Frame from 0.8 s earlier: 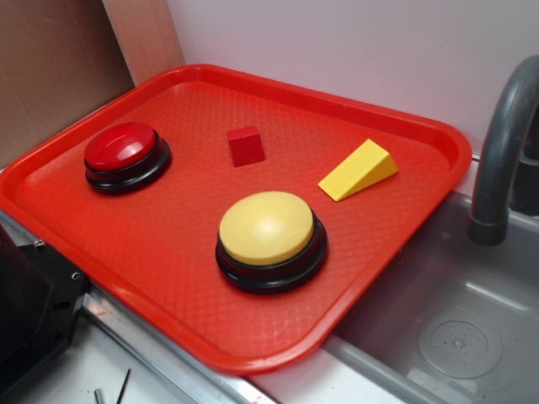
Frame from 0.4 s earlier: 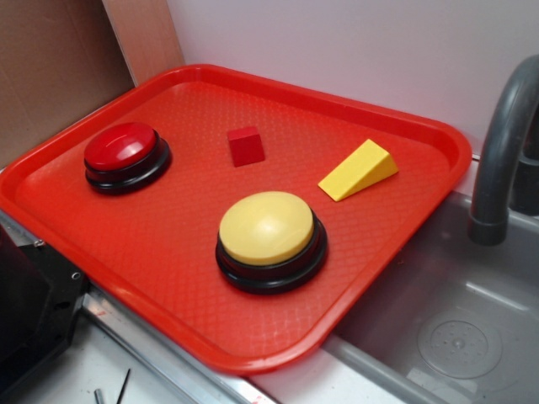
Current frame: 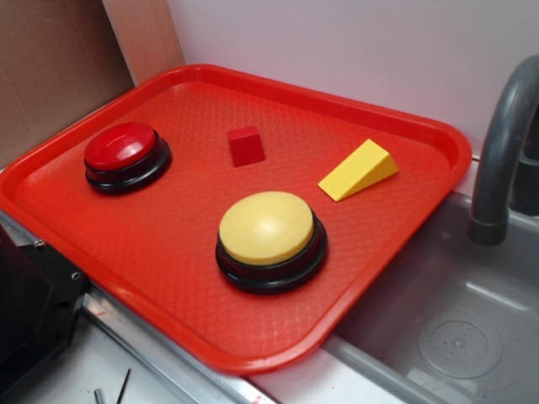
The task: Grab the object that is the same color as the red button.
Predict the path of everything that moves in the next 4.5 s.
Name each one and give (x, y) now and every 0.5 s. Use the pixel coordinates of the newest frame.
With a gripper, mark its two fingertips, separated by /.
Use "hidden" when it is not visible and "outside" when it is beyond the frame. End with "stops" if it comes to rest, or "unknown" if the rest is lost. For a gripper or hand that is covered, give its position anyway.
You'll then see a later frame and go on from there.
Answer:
robot's right gripper: outside (74, 26)/(151, 17) (162, 76)/(233, 55) (214, 136)/(279, 125) (222, 150)/(284, 140) (220, 156)/(277, 146) (221, 162)/(265, 153) (210, 154)/(257, 154) (208, 59)/(255, 58) outside

